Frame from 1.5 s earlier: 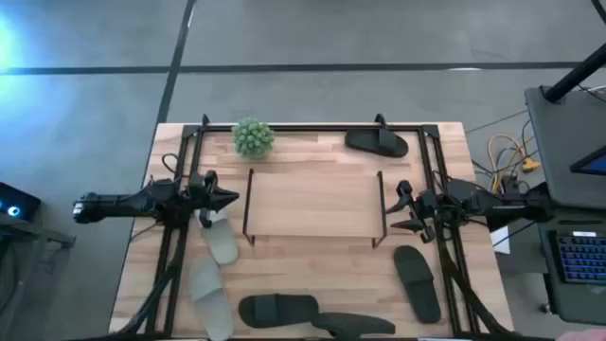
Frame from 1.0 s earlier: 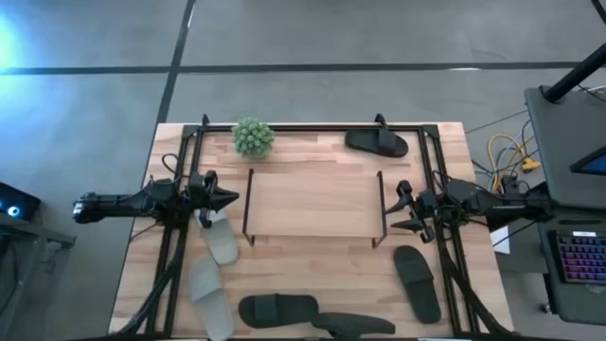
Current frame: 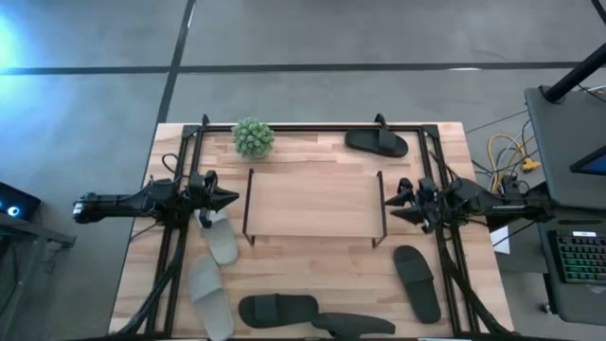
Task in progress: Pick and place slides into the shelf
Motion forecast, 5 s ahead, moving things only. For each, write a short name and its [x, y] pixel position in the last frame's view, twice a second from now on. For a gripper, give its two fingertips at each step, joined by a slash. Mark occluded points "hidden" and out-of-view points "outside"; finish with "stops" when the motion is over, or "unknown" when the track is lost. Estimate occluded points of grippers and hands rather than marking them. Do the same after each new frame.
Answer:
black slide sandal: [417, 283] [417, 283] [417, 283] [417, 283] [417, 283] [417, 283] [417, 283] [416, 283] [415, 280] [413, 273] [412, 272]
robot's right gripper: [391, 212]/[386, 204] [479, 185]/[464, 175] [410, 175]/[401, 168] [394, 230]/[399, 226] [409, 266]/[419, 261] [430, 287]/[438, 278] [428, 282]/[433, 272] [422, 285]/[425, 274] [417, 287]/[419, 275] [414, 269]/[418, 259] [412, 261]/[416, 252]

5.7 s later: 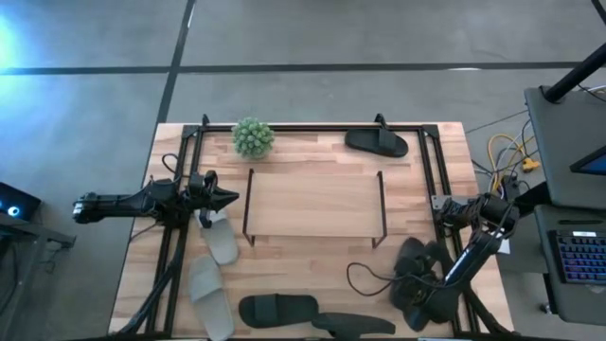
black slide sandal: [408, 274] [385, 291] [370, 253] [360, 200] [364, 203] stops
robot's right gripper: [412, 261]/[412, 260] [390, 270]/[390, 270] [371, 225]/[371, 225] [360, 183]/[360, 183] [363, 188]/[363, 187] [365, 189]/[365, 189] [364, 192]/[366, 188] [362, 199]/[367, 189] [373, 249]/[376, 238] [378, 304]/[384, 296] outside

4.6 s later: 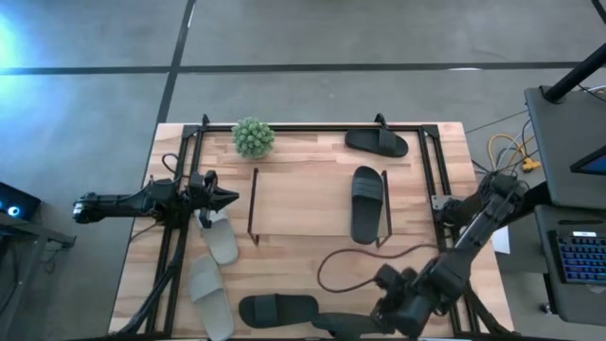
black slide sandal: [353, 325] [353, 325] [353, 325] [350, 320] [346, 311] [341, 289] [342, 283] stops
robot's right gripper: [375, 314]/[382, 307] outside outside outside/[358, 339] [337, 319]/[346, 316] [343, 287]/[353, 284] [345, 286]/[353, 279] [338, 291]/[347, 290] [328, 298]/[337, 297] [324, 300]/[334, 299] [319, 298]/[328, 295]

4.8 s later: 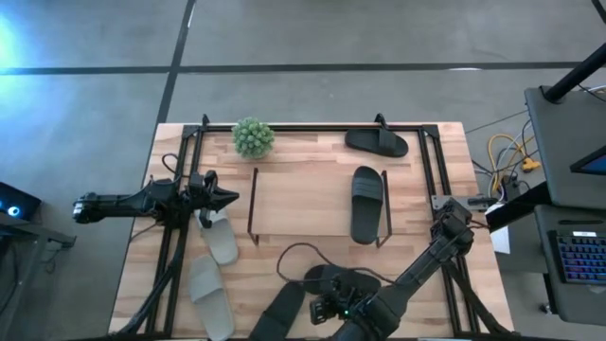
robot's right gripper: [320, 299]/[329, 297] [316, 300]/[325, 295] [302, 317]/[306, 309] [291, 301]/[296, 294] [274, 317]/[276, 312] [278, 323]/[280, 319] [271, 319]/[273, 315] [273, 326]/[275, 322] [274, 328]/[276, 323] [272, 333]/[274, 329] [270, 331]/[272, 327]

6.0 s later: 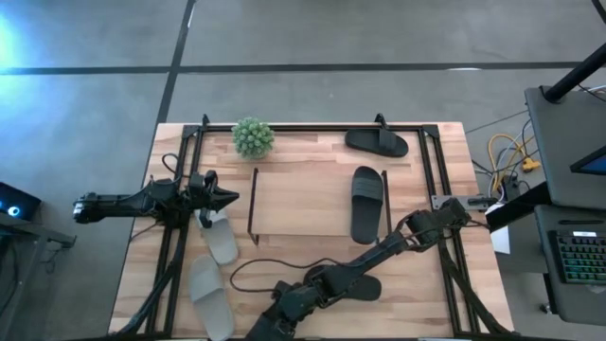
black slide sandal: [273, 318] [273, 318] [273, 318] [273, 318] [279, 313] [281, 308] stops
robot's right gripper: [273, 329]/[275, 325] [269, 334]/[271, 330] [270, 333]/[271, 329] [274, 326]/[276, 322] [275, 308]/[278, 304] [269, 294]/[271, 291] [278, 323]/[279, 318] [277, 322]/[279, 309] [276, 318]/[279, 304] [283, 323]/[284, 309] [284, 322]/[284, 314]

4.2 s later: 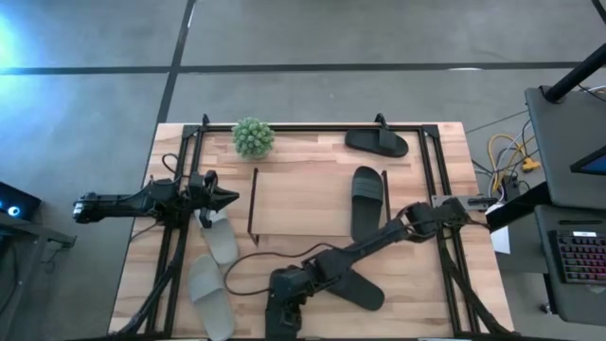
black slide sandal: [281, 308] [281, 308] [281, 308] [277, 305] [269, 301] [269, 285] [294, 230] [294, 211] [292, 204] [292, 198] [292, 195]
robot's right gripper: [279, 321]/[281, 307] [282, 322]/[284, 309] [284, 322]/[285, 317] [282, 318]/[282, 315] [272, 324]/[272, 324] [267, 295]/[267, 295] [292, 236]/[292, 236] [293, 215]/[293, 215] [289, 194]/[290, 194] [288, 196]/[292, 200] [258, 193]/[263, 190]

